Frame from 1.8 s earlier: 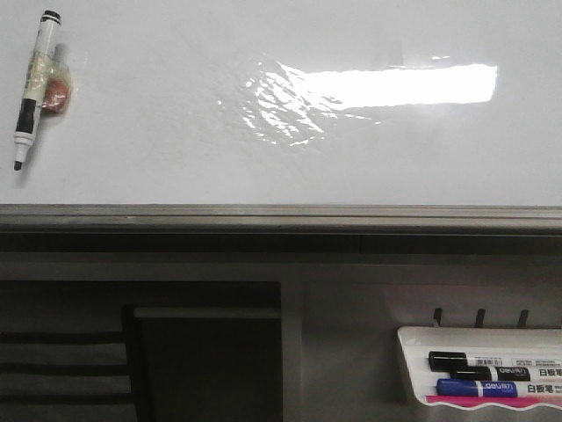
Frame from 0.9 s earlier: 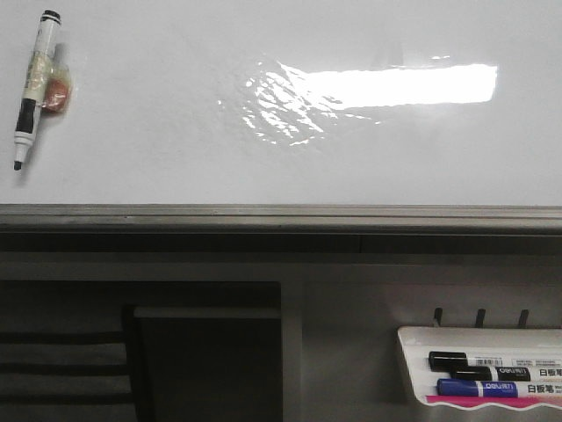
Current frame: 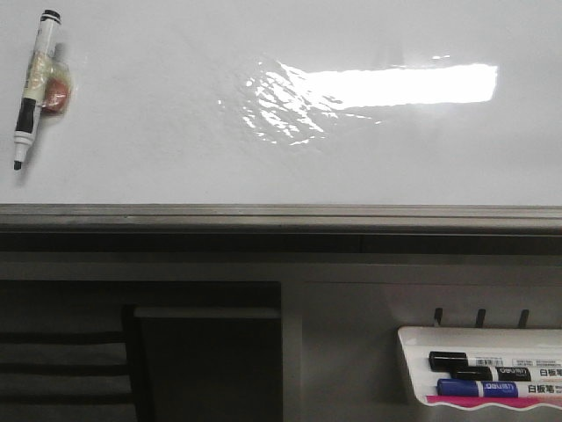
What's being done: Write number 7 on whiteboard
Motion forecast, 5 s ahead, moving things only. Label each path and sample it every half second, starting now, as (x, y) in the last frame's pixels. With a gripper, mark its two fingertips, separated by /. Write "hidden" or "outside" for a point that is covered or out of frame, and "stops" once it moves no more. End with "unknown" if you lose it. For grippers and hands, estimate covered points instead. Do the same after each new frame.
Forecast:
black whiteboard marker with taped red magnet: (40, 89) (40, 89) (40, 89) (40, 89) (40, 89) (40, 89) (40, 89) (40, 89) (44, 88) (56, 85) (69, 83)
left gripper: outside outside outside outside outside outside outside outside (67, 132)/(15, 120) (55, 134)/(22, 118) (42, 135)/(28, 116)

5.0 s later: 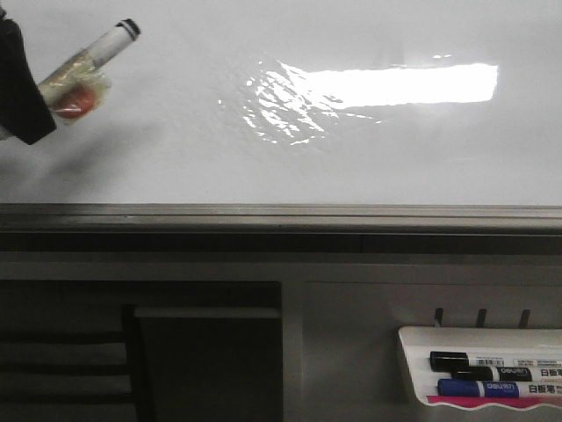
black whiteboard marker with taped red magnet: (69, 83) (202, 98) (214, 110) (216, 113) (215, 109) (386, 61) (494, 24) (441, 42) (428, 70) (452, 73) (460, 50)
left gripper: (42, 135)/(28, 116) (146, 171)/(137, 142) (160, 179)/(152, 150) (163, 181)/(155, 151) (163, 178)/(154, 148) outside outside outside outside outside outside
right gripper: outside (530, 30)/(544, 9) (295, 93)/(314, 66) (241, 108)/(257, 83) (242, 105)/(257, 80) (419, 52)/(430, 34) (526, 13)/(540, 7) (460, 34)/(484, 40) (441, 61)/(466, 68) (468, 64)/(493, 71) (493, 41)/(513, 46)

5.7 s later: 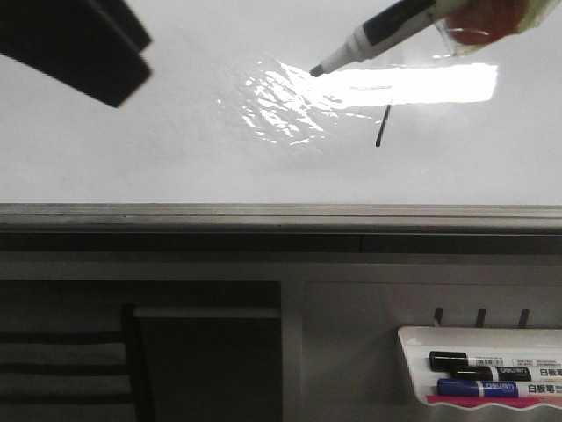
black whiteboard marker with taped red magnet: (467, 7) (466, 6) (465, 5) (423, 10) (222, 41) (58, 46) (8, 58) (11, 81) (13, 90) stops
left gripper: (133, 90)/(144, 46) (223, 86)/(226, 47) (313, 82)/(308, 48) (346, 82)/(336, 51) (154, 97)/(147, 65) (22, 97)/(19, 70) (5, 108)/(6, 75) (16, 135)/(22, 92) outside outside outside

